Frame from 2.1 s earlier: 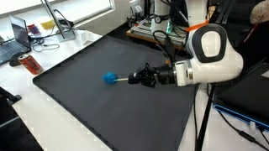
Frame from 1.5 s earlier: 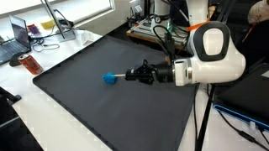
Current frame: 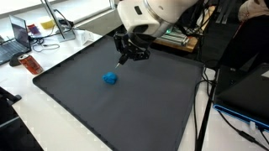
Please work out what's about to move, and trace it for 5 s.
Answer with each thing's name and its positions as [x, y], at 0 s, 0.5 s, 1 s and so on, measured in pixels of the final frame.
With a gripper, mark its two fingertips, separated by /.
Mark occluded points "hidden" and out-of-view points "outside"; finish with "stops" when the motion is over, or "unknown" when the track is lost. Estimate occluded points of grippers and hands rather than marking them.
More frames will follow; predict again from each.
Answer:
thin wooden stick: [118, 65] [113, 59] [112, 62] [112, 64] [111, 70] [110, 71] [110, 72] [107, 68] [110, 66] [112, 64] [115, 65]
gripper: [121, 59]/[123, 60] [113, 52]/[115, 53] [110, 56]/[113, 56] [110, 59]/[113, 59] [109, 64]/[111, 65] [109, 66]/[111, 67] [109, 66]/[111, 67] [106, 62]/[108, 62] [103, 57]/[105, 58] [110, 56]/[112, 57] [116, 59]/[119, 60]

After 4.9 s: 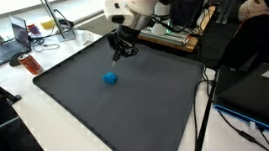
thin wooden stick: [114, 63] [116, 70] [118, 74] [117, 74] [117, 74] [115, 72] [112, 70] [110, 68] [107, 66] [104, 66] [103, 65]
gripper: [115, 57]/[117, 59] [120, 64]/[122, 66] [121, 70]/[123, 71] [123, 71]/[125, 72] [117, 70]/[119, 71] [119, 66]/[122, 68] [114, 64]/[116, 65] [107, 62]/[109, 62] [103, 60]/[105, 60] [100, 59]/[101, 59] [98, 59]/[100, 59]

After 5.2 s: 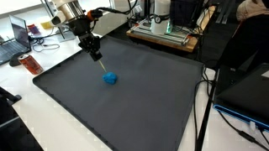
thin wooden stick: [102, 65] [102, 65] [103, 62] [100, 65] [97, 68] [95, 67] [94, 70] [94, 68] [94, 64] [96, 62] [101, 62]
gripper: [98, 59]/[99, 59] [98, 59]/[100, 59] [99, 57]/[100, 57] [98, 57]/[99, 57] [94, 64]/[94, 63] [91, 63]/[91, 62] [90, 66]/[91, 66] [86, 63]/[86, 62] [86, 58]/[87, 57] [92, 56]/[93, 56] [97, 55]/[99, 55]

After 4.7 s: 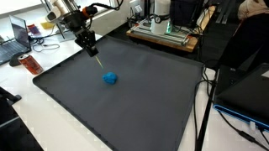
blue clay lump: [110, 78] [110, 78] [110, 78] [110, 78] [110, 78] [110, 78] [110, 78] [110, 78] [110, 78] [108, 77] [104, 76]
thin wooden stick: [99, 61] [104, 63] [106, 64] [103, 66] [103, 66] [104, 67] [103, 69] [103, 70] [103, 72] [103, 69] [102, 64]
gripper: [95, 55]/[96, 55] [100, 56]/[102, 56] [102, 57]/[103, 57] [99, 59]/[101, 59] [100, 59]/[102, 60] [101, 60]/[103, 61] [100, 62]/[102, 63] [100, 64]/[102, 64] [102, 67]/[104, 67] [102, 65]/[103, 66] [99, 57]/[100, 57]

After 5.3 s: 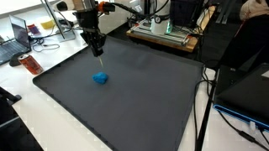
thin wooden stick: [101, 61] [97, 60] [91, 64] [86, 70] [83, 73] [82, 76] [83, 77] [83, 78] [82, 78] [79, 77] [76, 75]
gripper: [98, 54]/[100, 55] [94, 53]/[96, 53] [87, 56]/[89, 57] [82, 64]/[83, 65] [79, 67]/[79, 68] [80, 72]/[80, 73] [80, 73]/[80, 74] [80, 73]/[79, 74] [78, 73]/[77, 74] [74, 70]/[73, 70] [72, 68]/[72, 69]

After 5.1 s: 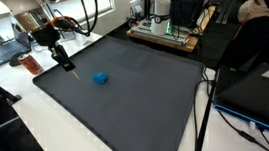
thin wooden stick: [76, 75] [78, 73] [83, 71] [87, 70] [89, 70] [92, 70] [94, 70] [98, 71] [102, 68] [105, 66] [105, 65]
gripper: [72, 68]/[72, 69] [73, 66]/[74, 68] [81, 64]/[82, 65] [86, 63]/[87, 65] [89, 64]/[90, 65] [93, 64]/[94, 66] [97, 65]/[97, 66] [101, 66]/[102, 68] [108, 64]/[109, 66] [111, 62]/[112, 64] [111, 62]/[112, 64]

